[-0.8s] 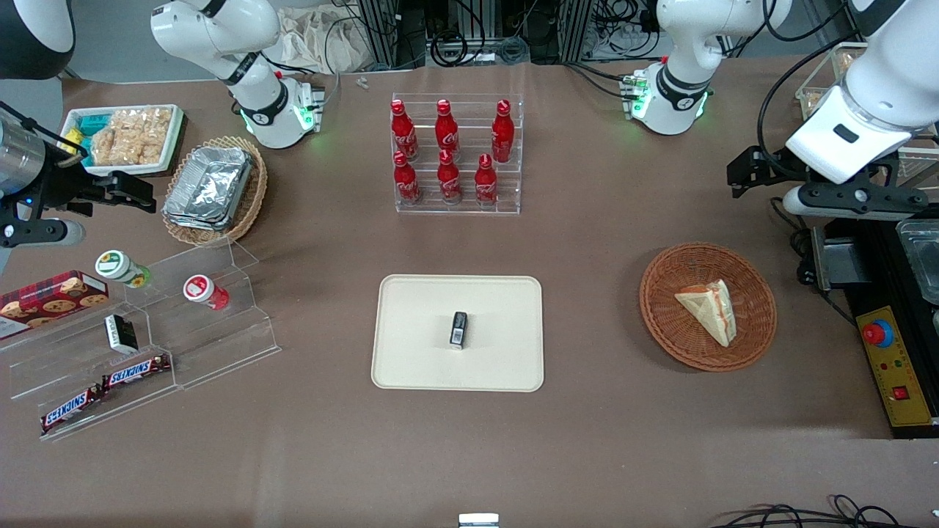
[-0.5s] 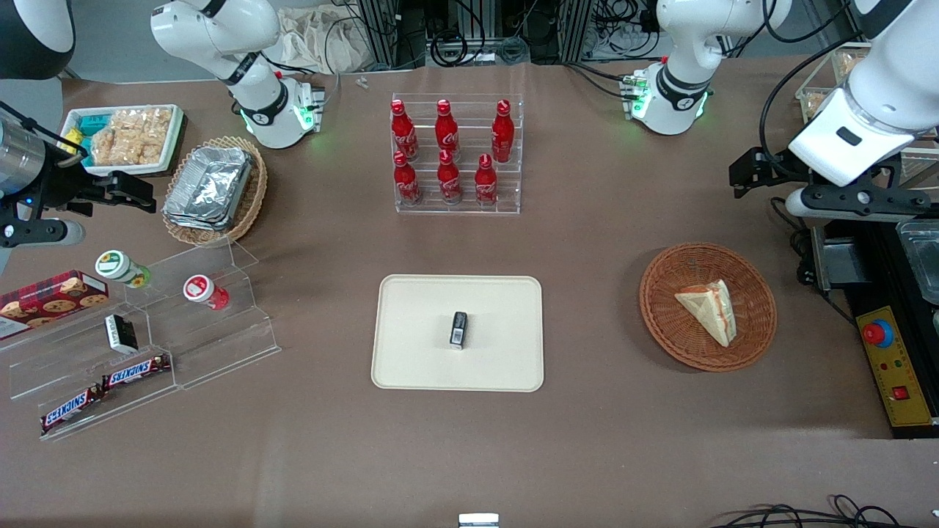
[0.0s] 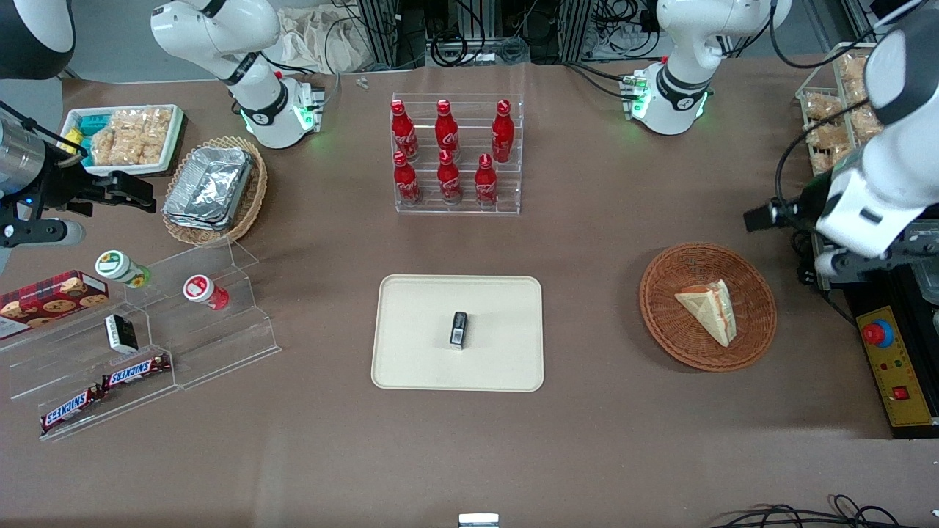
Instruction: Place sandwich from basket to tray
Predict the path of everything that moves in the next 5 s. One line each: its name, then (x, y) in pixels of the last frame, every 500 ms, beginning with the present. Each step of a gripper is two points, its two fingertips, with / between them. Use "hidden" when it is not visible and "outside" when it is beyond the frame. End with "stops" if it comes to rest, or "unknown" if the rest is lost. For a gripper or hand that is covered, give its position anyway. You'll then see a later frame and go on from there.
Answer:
triangular sandwich: (710, 309) (710, 309) (710, 309) (710, 309) (731, 294) (643, 276) (561, 295) (524, 321) (517, 330) stops
gripper: (751, 235)/(807, 225) (713, 295)/(753, 275) (698, 309)/(731, 288) (697, 315)/(723, 298) (723, 299)/(735, 290) (640, 262)/(650, 259) (543, 275)/(552, 274) (513, 306)/(522, 307) (512, 323)/(527, 325) (508, 323)/(550, 325) (569, 281)/(619, 280)

